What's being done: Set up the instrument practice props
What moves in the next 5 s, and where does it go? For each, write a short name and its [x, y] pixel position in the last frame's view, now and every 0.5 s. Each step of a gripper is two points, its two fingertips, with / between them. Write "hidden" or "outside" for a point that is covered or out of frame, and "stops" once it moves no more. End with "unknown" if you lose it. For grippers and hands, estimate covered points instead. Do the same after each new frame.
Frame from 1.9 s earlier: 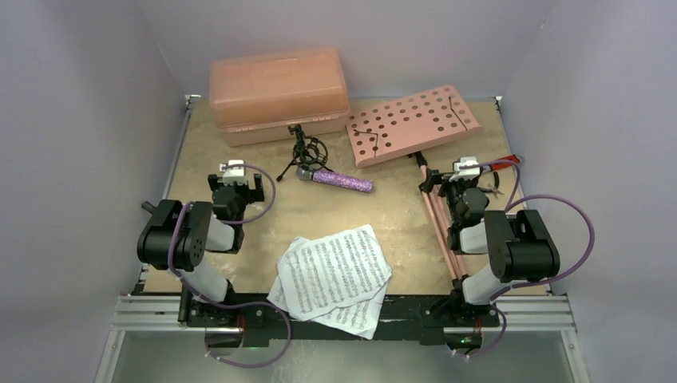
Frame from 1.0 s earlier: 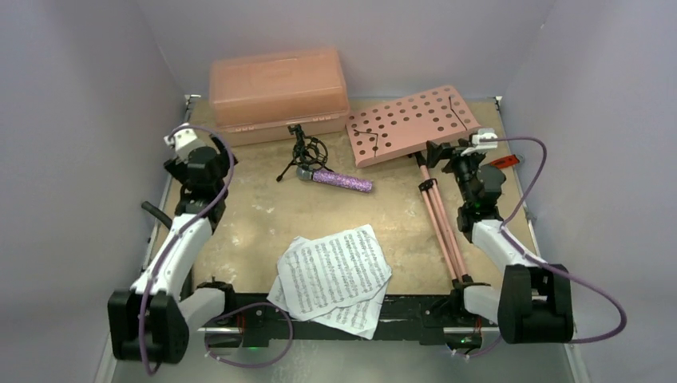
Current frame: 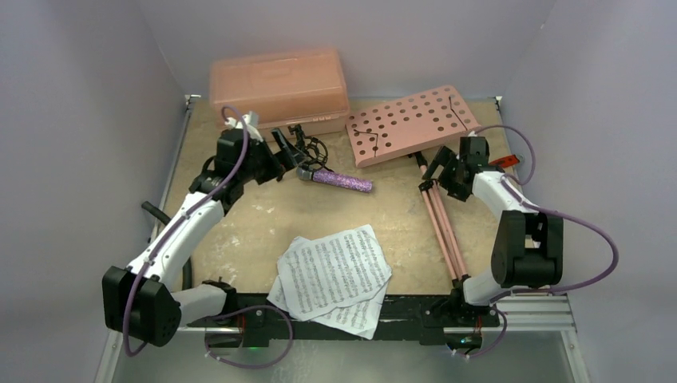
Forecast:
pink music stand: [421, 159] [414, 159] stops
sheet music page: [333, 271] [333, 271] [333, 271] [333, 271] [333, 271] [333, 271] [323, 269] [317, 269] stops
left gripper: [277, 130]/[303, 160] [313, 118]/[335, 151] [345, 129]/[361, 165] [354, 136]/[366, 173] [354, 137]/[366, 176] [354, 139]/[365, 178] [356, 139]/[366, 178] [359, 138]/[372, 176] [393, 167]/[393, 201] [409, 185]/[402, 217] [401, 185]/[398, 218]
right gripper: [425, 178]/[443, 148] [409, 186]/[434, 159] [397, 182]/[424, 151] [404, 169]/[424, 137] [403, 168]/[419, 145] [398, 171]/[412, 160] [398, 171]/[411, 165] [398, 171]/[410, 167] [401, 170]/[414, 169] [403, 169]/[416, 169] [403, 167]/[413, 160]

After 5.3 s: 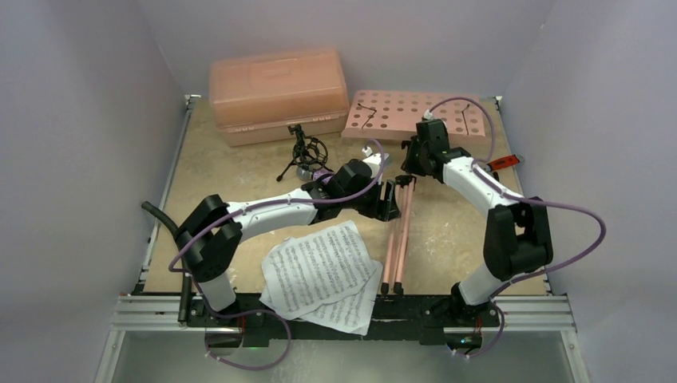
pink music stand: [410, 156] [415, 148] [418, 139] [420, 133] [423, 115] [422, 103] [420, 92] [419, 83] [417, 85] [416, 87] [412, 89]
left gripper: [392, 183]/[398, 216] [394, 183]/[402, 214] [389, 186]/[400, 209] [390, 185]/[401, 207] [393, 179]/[404, 198] [389, 172]/[398, 188] [383, 165]/[390, 177] [377, 159]/[384, 167] stops
right gripper: [403, 165]/[410, 148] [407, 163]/[415, 143] [409, 159]/[417, 137] [411, 155]/[419, 133] [411, 143]/[421, 121] [412, 129]/[418, 109] [412, 114]/[415, 96] [413, 102]/[413, 85] [413, 108]/[412, 92] [412, 118]/[410, 104] [410, 126]/[409, 115]

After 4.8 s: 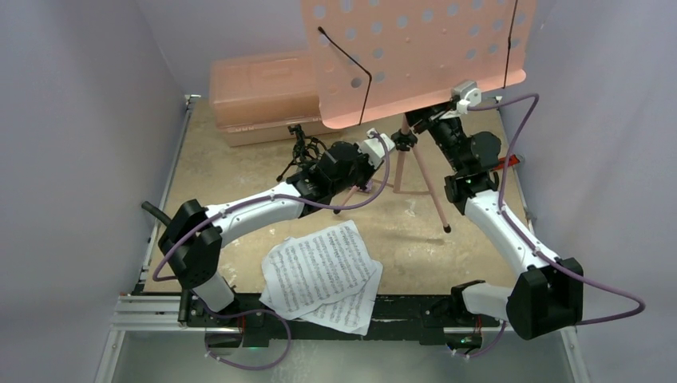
left gripper: [374, 159]/[380, 166] [377, 157]/[382, 164] [377, 157]/[382, 164] [376, 157]/[381, 165] [375, 158]/[380, 166] [373, 160]/[379, 167] [372, 161]/[378, 168] [371, 161]/[377, 168] [363, 155]/[371, 166] [357, 153]/[367, 167] [363, 158]/[371, 171]
right gripper: [409, 125]/[408, 112] [411, 129]/[410, 118] [409, 126]/[408, 115] [409, 126]/[408, 115] [409, 126]/[408, 115] [409, 127]/[408, 115] [407, 130]/[416, 114] [413, 119]/[439, 107] [407, 136]/[433, 124] [398, 153]/[423, 145] [400, 164]/[417, 155]

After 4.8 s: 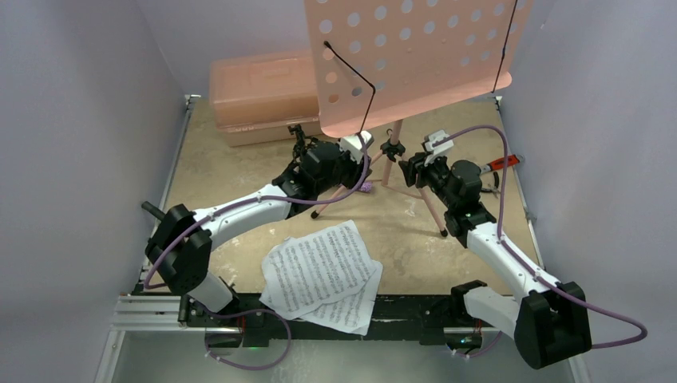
pink music stand: [407, 90] [407, 90] [410, 90] [414, 90] [420, 90] [427, 90] [431, 90] [432, 90] stops
left gripper: [362, 158]/[370, 171] [366, 160]/[373, 170] [368, 160]/[375, 168] [371, 161]/[377, 169] [376, 160]/[381, 168] [380, 160]/[386, 167] [382, 160]/[387, 167] stops
right gripper: [400, 163]/[418, 154] [401, 165]/[415, 158] [402, 166]/[415, 160] [405, 166]/[416, 161] [409, 166]/[420, 161] [413, 166]/[423, 162] stops

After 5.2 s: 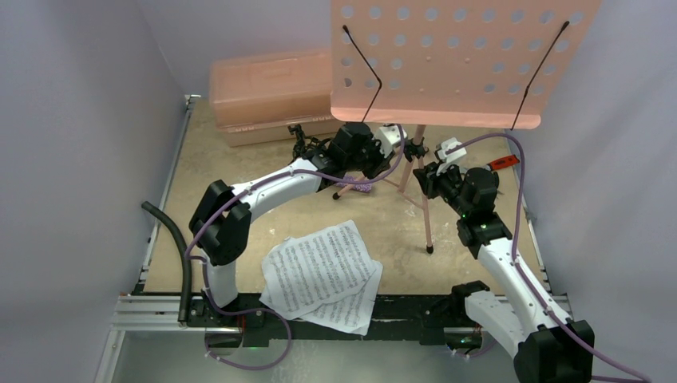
pink music stand: [438, 90] [437, 89] [431, 87] [428, 86] [422, 87] [415, 89] stops
left gripper: [386, 157]/[391, 164] [385, 156]/[391, 163] [382, 151]/[387, 158] [380, 149]/[385, 157] [373, 148]/[379, 158] [366, 147]/[373, 159] [345, 138]/[353, 158] [315, 138]/[325, 167] [298, 158]/[308, 190] [284, 186]/[295, 219] [267, 194]/[290, 226]
right gripper: [414, 171]/[424, 166] [413, 170]/[423, 165] [408, 166]/[419, 162] [406, 168]/[417, 163] [400, 175]/[412, 167] [393, 183]/[406, 171] [391, 186]/[405, 172] [389, 187]/[405, 172] [387, 192]/[405, 175] [386, 197]/[405, 181] [383, 197]/[404, 181]

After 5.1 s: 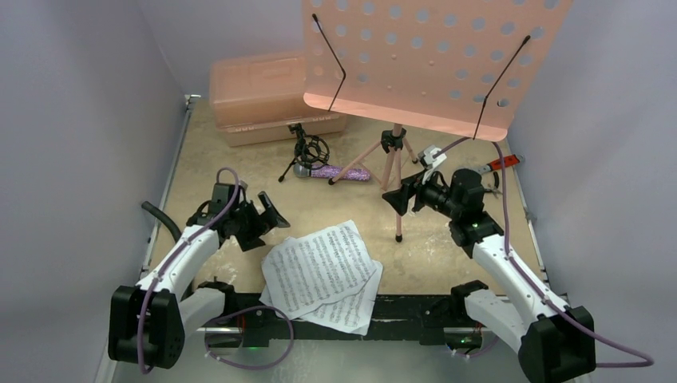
sheet music page: [317, 269] [317, 269] [324, 267] [330, 265] [337, 263] [342, 260] [337, 241] [322, 211] [329, 209] [345, 217] [357, 223]
sheet music page: [322, 287] [322, 287] [325, 287] [329, 287] [332, 286] stops
left gripper: [262, 194]/[289, 225] [278, 243]/[252, 265] [285, 239]/[263, 259] [292, 234]/[275, 252] [299, 229]/[289, 243] [307, 225]/[303, 232] [310, 204]/[308, 209] [304, 182]/[302, 187] [315, 183]/[313, 188] [334, 192]/[332, 197] [348, 198]/[346, 203]
right gripper: [382, 196]/[403, 181] [382, 193]/[403, 180] [383, 194]/[403, 181] [384, 195]/[403, 182] [384, 197]/[404, 183] [385, 199]/[405, 184] [387, 203]/[406, 186] [386, 207]/[403, 185] [384, 211]/[399, 183] [383, 215]/[394, 182] [382, 218]/[390, 181]

